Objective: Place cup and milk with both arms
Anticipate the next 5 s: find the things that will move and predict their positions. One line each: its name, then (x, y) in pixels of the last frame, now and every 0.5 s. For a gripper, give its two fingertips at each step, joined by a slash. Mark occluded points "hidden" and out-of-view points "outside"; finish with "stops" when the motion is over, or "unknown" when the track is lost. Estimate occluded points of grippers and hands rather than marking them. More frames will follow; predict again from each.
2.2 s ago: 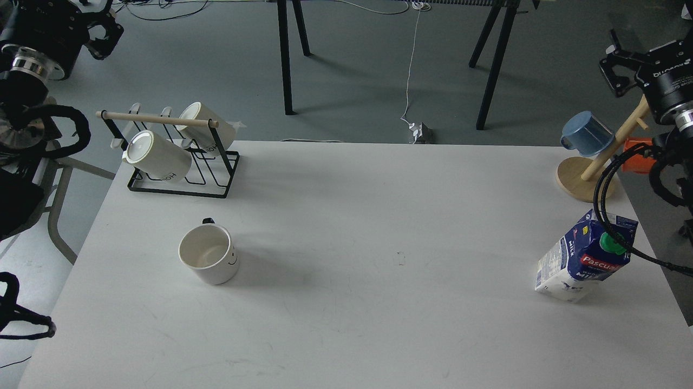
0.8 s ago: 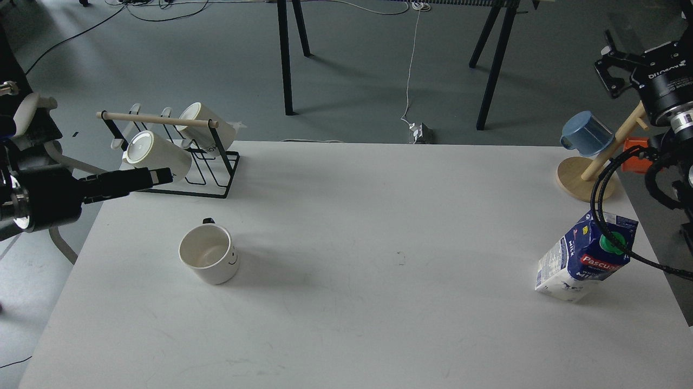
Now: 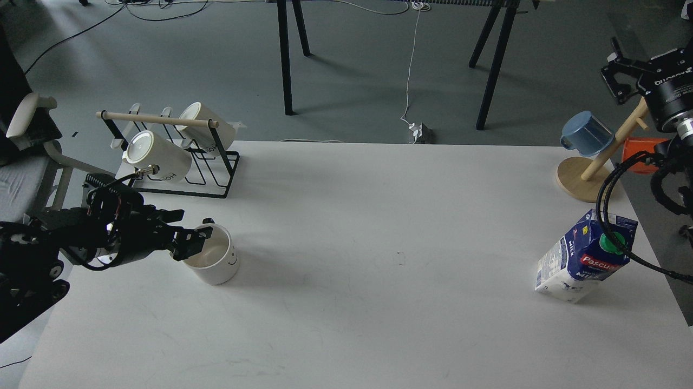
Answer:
white mug with black handle: (209, 253) (253, 233) (312, 206) (390, 207) (396, 235) (402, 264) (406, 273) stops
robot's left gripper: (206, 233)/(183, 221) (198, 248)/(194, 246) (234, 205)/(231, 203) (399, 209)/(396, 206) (403, 257)/(398, 251) (400, 267)/(371, 238) (377, 129)/(344, 132) outside outside outside outside/(175, 12)
robot's right gripper: (681, 15)/(613, 43) (677, 25)/(610, 52) (679, 29)/(612, 56) outside/(633, 58) outside/(637, 60) outside/(650, 56) outside/(678, 75) outside/(672, 226) (655, 330)/(596, 333) (606, 292)/(552, 296) (626, 282)/(570, 282)

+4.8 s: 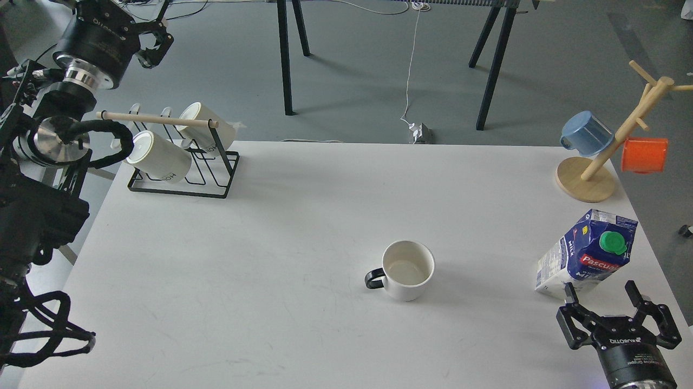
blue and white milk carton with green cap: (585, 256) (585, 256) (593, 251) (587, 249) (582, 254) (546, 256) (494, 258) (470, 257) (454, 256) (459, 262) (462, 264)
robot's left gripper: outside/(176, 10) outside/(171, 12) outside/(170, 15) outside/(171, 18) outside/(164, 19) outside/(160, 14) outside/(154, 15) stops
robot's right gripper: (623, 286)/(567, 287) (620, 273)/(565, 273) (621, 265)/(579, 263) (608, 256)/(572, 255) (603, 263)/(571, 263) (585, 260)/(557, 259) (507, 264)/(481, 268) (484, 260)/(457, 266) (466, 259)/(439, 268) (477, 261)/(431, 276) (480, 271)/(432, 287)

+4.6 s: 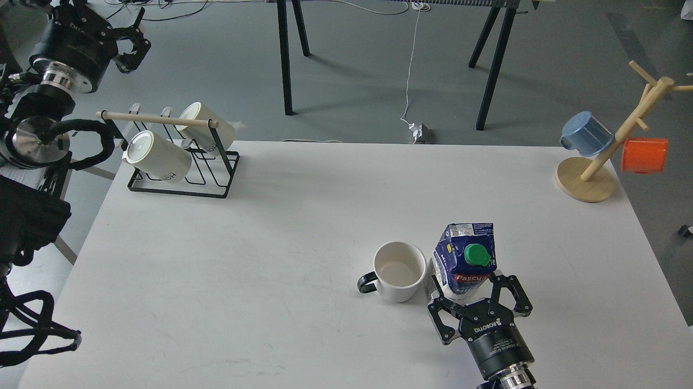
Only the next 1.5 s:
robot's left gripper: outside/(152, 17) outside/(150, 17) outside/(150, 5) outside/(144, 5)
robot's right gripper: (479, 263)/(432, 278) (479, 276)/(431, 292) (523, 323)/(473, 337) (636, 211)/(573, 231)

